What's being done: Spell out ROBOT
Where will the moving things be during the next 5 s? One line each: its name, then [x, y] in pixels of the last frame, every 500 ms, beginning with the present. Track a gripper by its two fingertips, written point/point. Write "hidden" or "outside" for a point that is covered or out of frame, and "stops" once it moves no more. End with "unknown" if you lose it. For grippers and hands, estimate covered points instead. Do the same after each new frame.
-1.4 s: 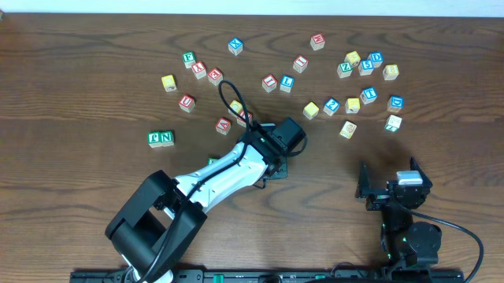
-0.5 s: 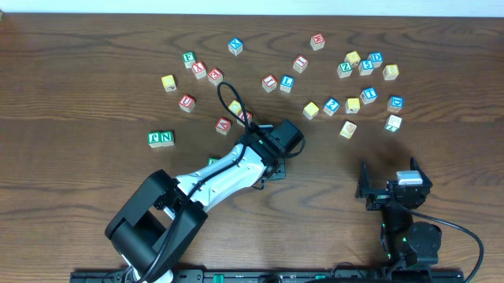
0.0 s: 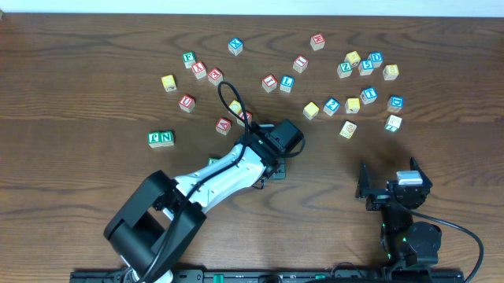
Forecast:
green R block: [213, 165] [213, 165] [213, 165] [213, 165] [213, 165] [213, 165] [213, 165] [214, 166] [216, 166] [218, 167] [224, 167]
robot's left gripper: [257, 168]/[272, 168] [234, 136]/[259, 136] [191, 132]/[216, 130] [187, 148]/[207, 145] [186, 156]/[205, 153] [190, 164]/[196, 164] [195, 160]/[196, 159] [200, 164]/[202, 164] [206, 165]/[207, 165] [209, 166]/[210, 166] [217, 167]/[218, 167]

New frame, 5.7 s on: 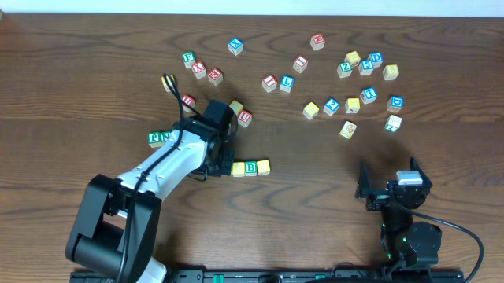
robot's left gripper: [217, 169]/[218, 169] [218, 169]/[219, 169] [201, 173]/[203, 172] [228, 186]/[230, 186] [229, 190]/[230, 190] [239, 193]/[240, 194] [239, 185]/[240, 186] [240, 181]/[241, 182] [240, 180]/[241, 180] stops

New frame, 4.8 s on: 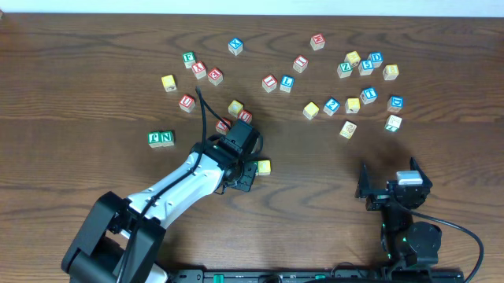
robot's left gripper: [241, 176]/[242, 177] [244, 182]/[245, 183] [256, 184]/[257, 185] [254, 183]/[255, 184] [252, 181]/[253, 182] [251, 179]/[252, 180] [251, 180]/[252, 180] [252, 179]/[253, 180] [253, 181]/[254, 181] [257, 171]/[258, 171] [258, 171]/[259, 171]

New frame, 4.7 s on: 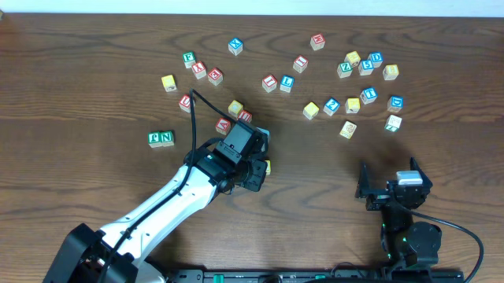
robot's left gripper: [257, 171]/[259, 171] [261, 174]/[262, 174] [262, 175]/[263, 176] [259, 178]/[260, 179] [253, 178]/[254, 178] [252, 178]/[253, 178] [253, 175]/[254, 176] [252, 175]/[253, 176] [251, 184]/[253, 185] [176, 138]/[177, 138] [171, 137]/[173, 137]

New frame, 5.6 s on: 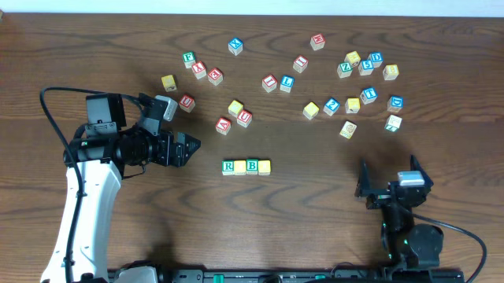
robot's right gripper: [364, 160]/[408, 157] [368, 148]/[418, 138] [355, 100]/[399, 84] [357, 88]/[399, 88] [373, 97]/[411, 103] [378, 106]/[413, 111] [370, 97]/[401, 94] [366, 99]/[385, 94] [364, 99]/[379, 95] [365, 90]/[380, 84] [366, 89]/[382, 83]

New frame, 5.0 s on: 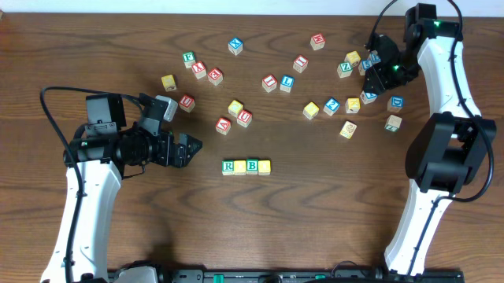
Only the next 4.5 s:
robot's right gripper: [366, 89]/[382, 83] [364, 95]/[378, 90] [362, 99]/[376, 94] [365, 101]/[379, 96] [367, 96]/[380, 91] [376, 82]/[392, 78] [384, 73]/[396, 77] [362, 63]/[374, 71] [374, 71]/[383, 79] [376, 76]/[387, 87]

